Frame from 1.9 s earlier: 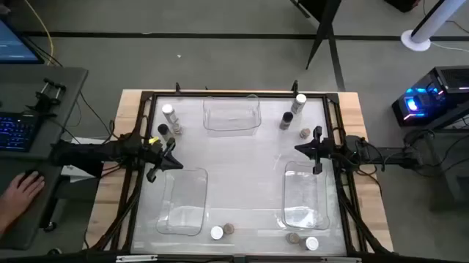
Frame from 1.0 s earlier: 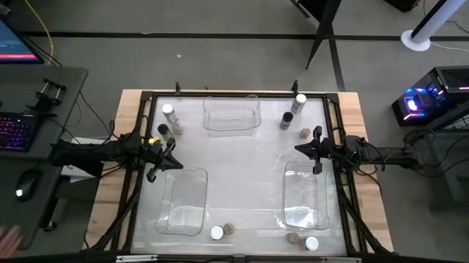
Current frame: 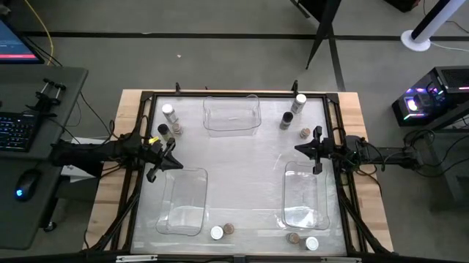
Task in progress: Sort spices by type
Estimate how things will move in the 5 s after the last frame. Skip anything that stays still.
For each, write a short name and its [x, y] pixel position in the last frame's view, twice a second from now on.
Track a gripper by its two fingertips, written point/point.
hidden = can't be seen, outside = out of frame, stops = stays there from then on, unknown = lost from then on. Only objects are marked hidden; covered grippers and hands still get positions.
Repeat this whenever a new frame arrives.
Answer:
robot's left gripper: [183, 168]/[183, 168] [183, 168]/[183, 168] [183, 168]/[183, 168] [183, 168]/[183, 168] [183, 168]/[183, 168] [183, 168]/[183, 168] [183, 168]/[183, 168] [162, 137]/[162, 137] [185, 124]/[185, 126] [167, 123]/[174, 128] [153, 120]/[164, 125]
robot's right gripper: [294, 147]/[294, 147] [294, 147]/[294, 147] [294, 147]/[294, 147] [294, 147]/[294, 147] [294, 147]/[294, 147] [294, 147]/[294, 147] [294, 147]/[294, 147] [294, 147]/[294, 147] [294, 147]/[294, 147] [296, 141]/[296, 141] [320, 113]/[320, 113]

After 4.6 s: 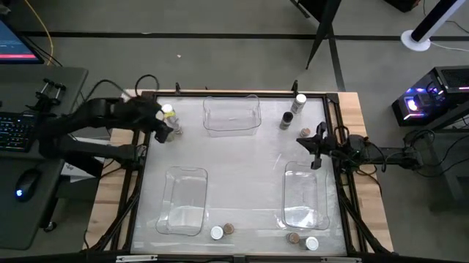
black-capped spice jar: [166, 133] [166, 133] [166, 133] [166, 133] [166, 133] [166, 133] [166, 133] [168, 134] [175, 146] [182, 183] hidden
robot's left gripper: [164, 123]/[172, 128] [155, 120]/[164, 126] [157, 124]/[167, 130] [157, 123]/[166, 129] [157, 123]/[166, 129] [158, 127]/[166, 133] [159, 127]/[168, 133] [155, 130]/[160, 135] [161, 138]/[164, 142] [166, 174]/[165, 182] [169, 177]/[167, 187]
robot's right gripper: [297, 139]/[297, 139] [311, 114]/[311, 114] [292, 97]/[292, 97] [292, 95]/[292, 94] [288, 97]/[291, 95] stops

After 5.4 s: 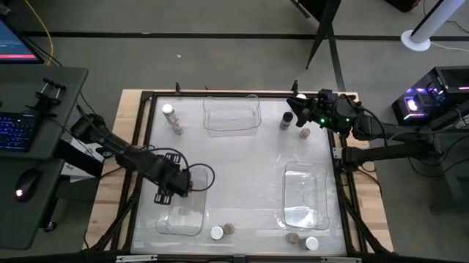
black-capped spice jar: [286, 121] [286, 121] [286, 121] [286, 121] [282, 119] [273, 114] [265, 109] [239, 125] [208, 173] [200, 183] hidden
robot's left gripper: [174, 175]/[172, 187] [171, 174]/[167, 188] [181, 123]/[186, 136] [192, 100]/[198, 112] [192, 104]/[198, 117] [191, 105]/[197, 118] [184, 103]/[189, 115] [175, 98]/[183, 109] [173, 107]/[180, 119] [163, 103]/[169, 116] [162, 103]/[169, 114]
robot's right gripper: [287, 99]/[289, 97] [285, 102]/[287, 100] [287, 106]/[296, 101] [285, 111]/[295, 108] [284, 116]/[294, 114] [284, 121]/[293, 118] [286, 115]/[294, 112] [238, 131]/[241, 123] [207, 175]/[210, 165] [202, 187]/[205, 177] [196, 184]/[199, 174]

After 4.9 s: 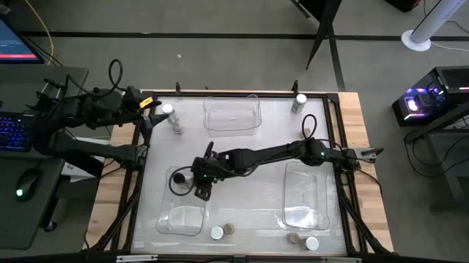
robot's left gripper: [162, 103]/[169, 115] [162, 103]/[169, 114] [162, 103]/[169, 114] [162, 103]/[169, 114] [173, 125]/[179, 135] [170, 127]/[178, 136] [174, 122]/[181, 131] [175, 126]/[180, 135] [178, 123]/[181, 128] [214, 102]/[217, 107] [213, 112]/[214, 118]
robot's right gripper: [196, 183]/[199, 174] [199, 184]/[202, 175] [199, 185]/[202, 174] [201, 179]/[203, 167] [242, 160]/[245, 148] [279, 149]/[289, 142] [265, 156]/[273, 152] [263, 157]/[271, 152] [262, 158]/[270, 153] [255, 153]/[263, 148] [254, 149]/[263, 145]

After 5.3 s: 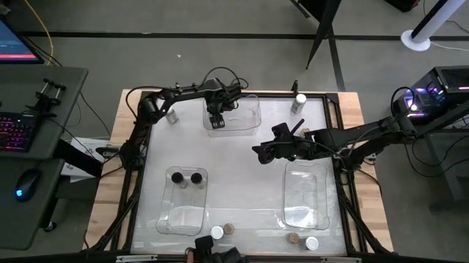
small brown-topped spice jar: [305, 134] [305, 134] [305, 134] [305, 134] [305, 134] [305, 134] [305, 134] hidden hidden [227, 115] [227, 115]
robot's left gripper: [212, 111]/[214, 120] [216, 100]/[219, 110] [207, 89]/[213, 98] [191, 94]/[195, 102] [199, 95]/[203, 105] [204, 94]/[207, 103] [202, 92]/[206, 100] [197, 84]/[200, 94] stops
robot's right gripper: [253, 148]/[260, 144] [250, 139]/[258, 135] [282, 112]/[293, 109] [300, 130]/[311, 131] [300, 129]/[311, 131] [299, 132]/[310, 132] [303, 130]/[311, 129] [255, 89]/[262, 88] [225, 107]/[231, 104] [223, 114]/[229, 111] [221, 113]/[229, 109]

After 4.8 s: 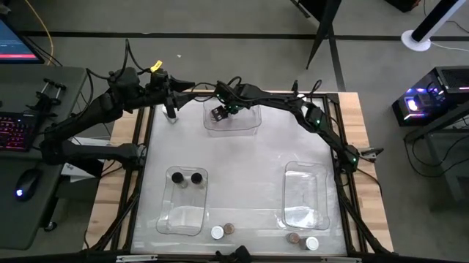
small brown-topped spice jar: [227, 115] [226, 115] [229, 115] [233, 114] [236, 114] stops
robot's right gripper: [222, 114]/[231, 109] [221, 107]/[229, 102] [223, 112]/[231, 110] [226, 112]/[233, 110] [231, 114]/[238, 112] [237, 119]/[244, 117] [236, 114]/[240, 112] [233, 110]/[234, 110] [229, 116]/[240, 110] [232, 119]/[243, 113] [234, 114]/[240, 110]

